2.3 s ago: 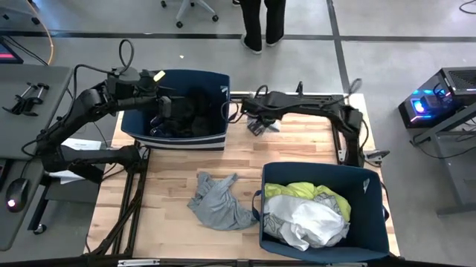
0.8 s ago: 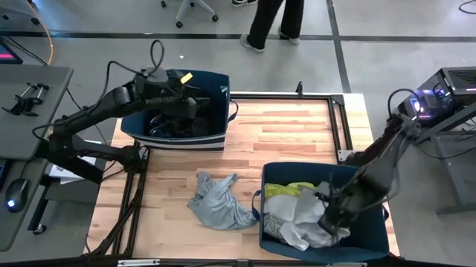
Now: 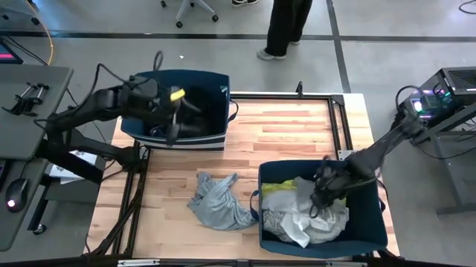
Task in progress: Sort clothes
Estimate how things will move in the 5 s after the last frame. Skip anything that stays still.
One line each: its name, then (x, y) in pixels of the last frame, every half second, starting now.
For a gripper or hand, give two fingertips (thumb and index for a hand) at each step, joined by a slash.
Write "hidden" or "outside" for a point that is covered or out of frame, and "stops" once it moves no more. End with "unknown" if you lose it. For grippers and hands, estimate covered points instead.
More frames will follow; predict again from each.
blue-gray garment: (219, 203) (221, 204) (222, 205) (246, 192) (276, 177) (306, 161) (294, 194) (292, 202) stops
robot's left gripper: (201, 111)/(202, 128) (198, 174)/(197, 190) (208, 186)/(214, 201) (216, 199)/(217, 201) (237, 145)/(237, 145) (284, 147)/(284, 147) (291, 181)/(290, 182) (293, 173)/(288, 183) (270, 109)/(271, 122) (246, 111)/(248, 123) (210, 103)/(211, 115)
robot's right gripper: (323, 204)/(332, 199) (315, 172)/(320, 163) (316, 173)/(320, 160) (317, 175)/(320, 161) (310, 155)/(316, 140) (331, 115)/(337, 101) (344, 102)/(350, 88) (319, 150)/(323, 133) (293, 194)/(295, 189) (293, 202)/(294, 201) (285, 209)/(287, 202)

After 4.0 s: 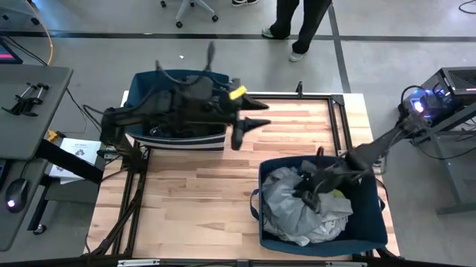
blue-gray garment: (292, 202) (291, 203) (291, 204) (291, 205) (285, 192) (279, 180) (273, 164) (270, 163) (268, 169) (265, 166) (261, 157)
light gray garment: (321, 200) (321, 201) (321, 202) (321, 203) (312, 196) (304, 188) (297, 177) (294, 175) (292, 180) hidden hidden
blue basket of light clothes: (322, 206) (322, 208) (322, 209) (322, 211) (311, 199) (300, 187) (292, 172) (287, 171) (285, 177) (281, 170) (275, 156)
hand on the right: outside outside outside (326, 7)/(330, 12) outside outside outside (437, 2)/(440, 9) outside outside outside
robot's left gripper: (270, 109)/(271, 122) (246, 111)/(248, 123) (210, 103)/(211, 115) (198, 114)/(200, 125) (201, 120)/(202, 131) (202, 121)/(203, 132) (203, 123)/(203, 134) (203, 123)/(203, 134) (204, 127)/(203, 139) (207, 127)/(205, 139) (220, 134)/(217, 146)
robot's right gripper: (293, 194)/(295, 189) (293, 202)/(294, 201) (285, 209)/(287, 202) (290, 264)/(288, 250) outside/(316, 254) (291, 235)/(291, 234) (265, 195)/(265, 195) (259, 199)/(259, 199) (259, 215)/(262, 203) (314, 249)/(320, 246) (344, 254)/(344, 254)

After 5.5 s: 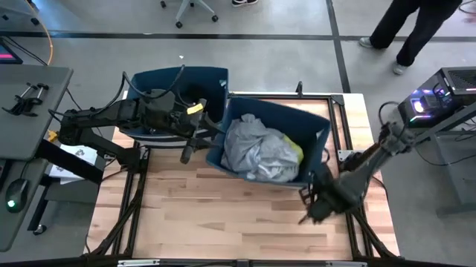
blue-gray garment: (257, 148) (266, 143) (269, 141) (269, 141) (270, 139) (285, 108) (291, 100) stops
blue basket of light clothes: (270, 142) (278, 135) (282, 133) (282, 133) (283, 131) (296, 107) (303, 100) stops
blue basket of dark clothes: (176, 108) (176, 107) (176, 107) (177, 107) (177, 107) (177, 107) (177, 107) (178, 104) (179, 101) stops
hand on the right: outside (423, 6)/(428, 9) (405, 6)/(409, 12) (376, 5)/(378, 17) (339, 4)/(341, 16) outside (292, 14)/(295, 20) outside outside outside outside
robot's left gripper: (225, 133)/(223, 144) (226, 125)/(226, 136) (211, 120)/(211, 131) (198, 117)/(199, 127) (199, 120)/(200, 130) (199, 120)/(200, 130) (199, 121)/(200, 131) (196, 137)/(196, 146) (171, 135)/(174, 144) (164, 141)/(167, 150) (153, 118)/(152, 126)
robot's right gripper: (318, 187)/(318, 187) (334, 171)/(334, 171) (295, 192)/(295, 192) (253, 175)/(253, 170) (276, 169)/(276, 165) (289, 134)/(289, 134) (300, 132)/(300, 130) (295, 129)/(298, 120) (280, 125)/(284, 116) (290, 155)/(292, 146) (321, 155)/(321, 154)

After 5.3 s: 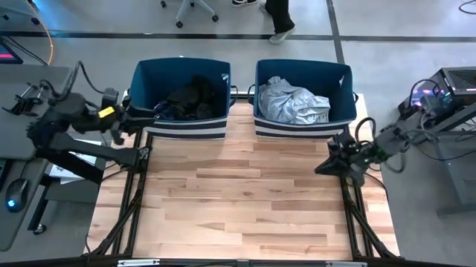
hand on the right: outside outside (292, 1)/(297, 5) outside outside (312, 1)/(317, 4) outside (276, 19)/(283, 36) outside outside outside
robot's left gripper: (157, 113)/(156, 120) (169, 104)/(170, 109) (183, 106)/(185, 111) (189, 108)/(190, 114) (187, 109)/(188, 116) (168, 129)/(168, 131) (187, 159)/(187, 159) (191, 154)/(191, 154) (192, 154)/(192, 154) (187, 152)/(187, 152) (186, 160)/(186, 160)
robot's right gripper: (314, 171)/(314, 171) (330, 158)/(330, 158) (316, 169)/(316, 169) (303, 160)/(303, 160) (298, 150)/(298, 150) stops

